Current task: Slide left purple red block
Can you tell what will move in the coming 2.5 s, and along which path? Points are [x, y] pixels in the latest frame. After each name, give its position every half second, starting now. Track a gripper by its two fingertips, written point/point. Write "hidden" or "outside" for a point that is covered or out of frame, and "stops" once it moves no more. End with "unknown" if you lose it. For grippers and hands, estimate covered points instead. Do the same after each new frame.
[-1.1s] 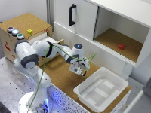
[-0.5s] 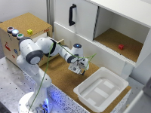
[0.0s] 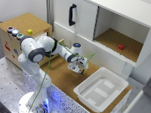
gripper: [79, 68]/[79, 68] [77, 66]/[77, 66] [75, 64]/[75, 64] [74, 62]/[74, 62] [74, 57]/[74, 56] [77, 58]/[71, 54]

